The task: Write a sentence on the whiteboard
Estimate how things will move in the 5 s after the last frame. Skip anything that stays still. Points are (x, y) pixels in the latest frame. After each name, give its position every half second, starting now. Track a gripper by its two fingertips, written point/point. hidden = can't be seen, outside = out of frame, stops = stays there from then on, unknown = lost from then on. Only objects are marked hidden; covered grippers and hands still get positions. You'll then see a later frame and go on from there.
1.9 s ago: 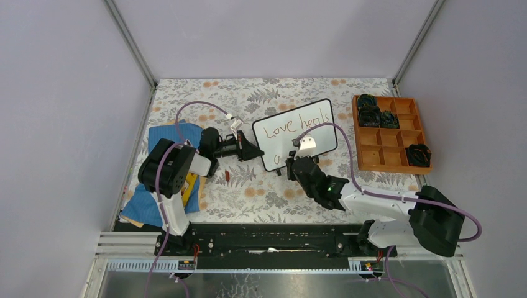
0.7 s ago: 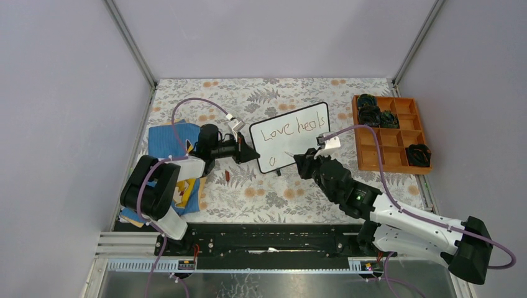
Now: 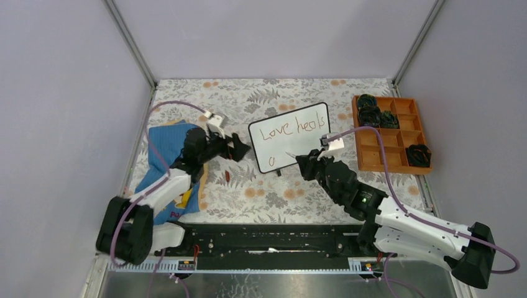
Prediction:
white marker: (297, 158) (291, 149) (277, 144) (278, 139) (299, 154) (308, 153) (306, 155) (305, 156) (304, 156) (300, 157) (295, 158)
robot's left gripper: (236, 139)/(251, 146) (213, 116)/(229, 115) (240, 122)/(244, 135) (236, 125)/(242, 139) (237, 143)/(250, 145) (226, 136)/(240, 130) (228, 136)/(243, 134) (236, 134)/(248, 131) (235, 134)/(244, 133) (244, 138)/(249, 140) (254, 149)/(257, 151)
robot's right gripper: (297, 156)/(300, 155) (293, 149)/(295, 148) (281, 142)/(282, 141) (282, 136)/(283, 134) (300, 153)/(302, 152) (309, 153)/(312, 152) (307, 154)/(310, 153) (306, 155)/(309, 154) (305, 154)/(308, 154) (304, 155)/(307, 154) (295, 157)/(298, 156)

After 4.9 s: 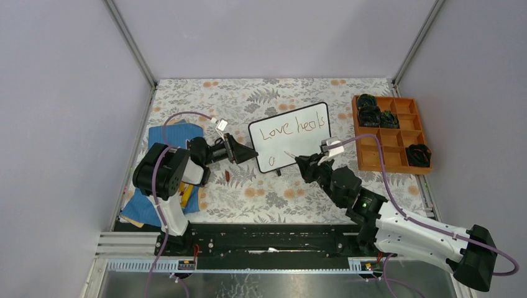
white marker: (296, 158) (291, 161) (287, 164) (285, 164) (282, 162) (281, 161) (281, 161) (281, 162) (283, 165) (285, 161) (285, 158)
robot's right gripper: (297, 157)/(299, 156) (292, 159)/(295, 158) (286, 163)/(288, 162) (284, 162)/(286, 161) (281, 160)/(284, 159) (281, 159)/(283, 159) (281, 159)/(283, 159) (281, 160)/(284, 159) (283, 163)/(285, 162) (285, 159)/(287, 158) (286, 155)/(288, 155)

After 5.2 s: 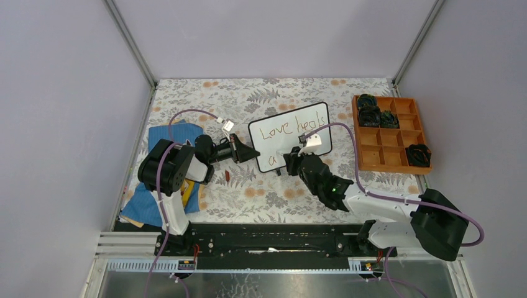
white marker: (285, 156) (286, 157) (286, 158) (288, 163) (292, 163) (293, 156) (291, 155) (291, 155) (292, 156) (294, 161) (297, 162)
robot's right gripper: (285, 154)/(287, 154) (286, 154)/(288, 153) (286, 156)/(288, 156) (288, 162)/(290, 162) (292, 161)/(294, 160) (292, 154)/(295, 154) (292, 153)/(294, 153) (292, 153)/(294, 153) (292, 155)/(294, 155) (294, 160)/(296, 160) (296, 161)/(298, 161)

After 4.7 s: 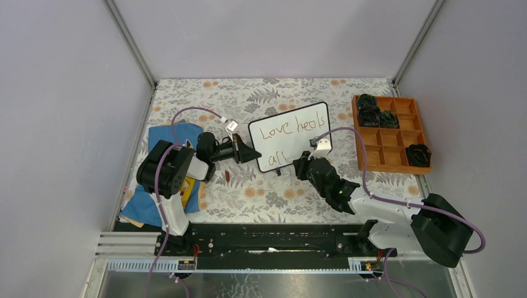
white marker: (295, 162) (299, 161) (300, 161) (301, 161) (301, 161) (301, 162) (304, 159) (306, 157) (308, 157) (305, 151) (303, 158)
robot's left gripper: (261, 152)/(261, 152) (261, 152)/(261, 152) (261, 152)/(261, 152) (261, 152)/(261, 152) (261, 153)/(261, 153) (261, 153)/(261, 153) (261, 153)/(262, 154) (257, 147)/(263, 152) (238, 141)/(252, 143) (194, 135)/(212, 125) (205, 154)/(223, 147)
robot's right gripper: (295, 161)/(297, 161) (299, 160)/(301, 160) (301, 160)/(303, 160) (301, 161)/(303, 160) (301, 160)/(303, 160) (302, 161)/(304, 161) (304, 161)/(306, 161) (307, 155)/(309, 155) (310, 156)/(312, 156) (307, 149)/(309, 149) (305, 157)/(307, 156)

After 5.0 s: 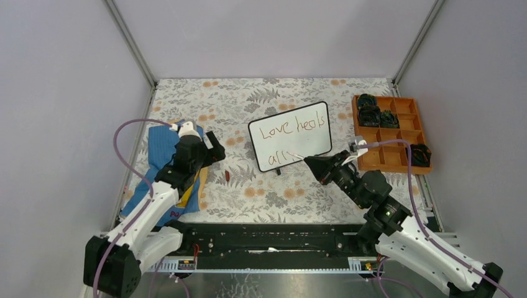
robot's left gripper: (205, 155)/(224, 148) (206, 158)/(226, 151) (215, 168)/(234, 161) (220, 172)/(240, 167) (222, 176)/(240, 172) (223, 175)/(233, 173) stops

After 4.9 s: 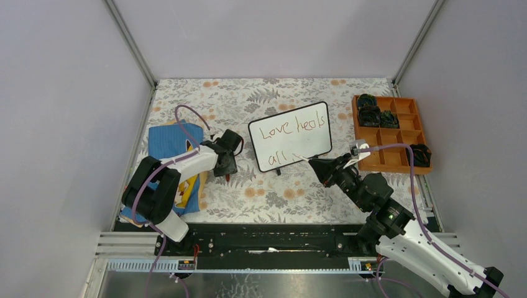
white marker: (308, 161) (308, 161) (308, 159) (302, 143) (289, 128) (282, 132) (271, 138) (264, 139) (261, 137) (259, 135) (257, 134)
red marker cap: (227, 176) (226, 176) (222, 179) (221, 138) (233, 118) (238, 110) (239, 104) (235, 105) stops
robot's left gripper: (226, 175)/(233, 173) (227, 176)/(229, 175) (225, 177)/(225, 177) (219, 135)/(219, 135) (233, 116)/(233, 116) (234, 100)/(234, 100) (238, 100)/(238, 100) (233, 101)/(233, 101) stops
robot's right gripper: (310, 160)/(312, 159) (310, 160)/(312, 159) (310, 159)/(312, 158) (305, 143)/(307, 143) (292, 126)/(294, 125) (277, 139)/(280, 137) (274, 138)/(277, 136) (264, 139)/(267, 137) (262, 138)/(265, 136) (260, 136)/(263, 134) (258, 135)/(261, 133)

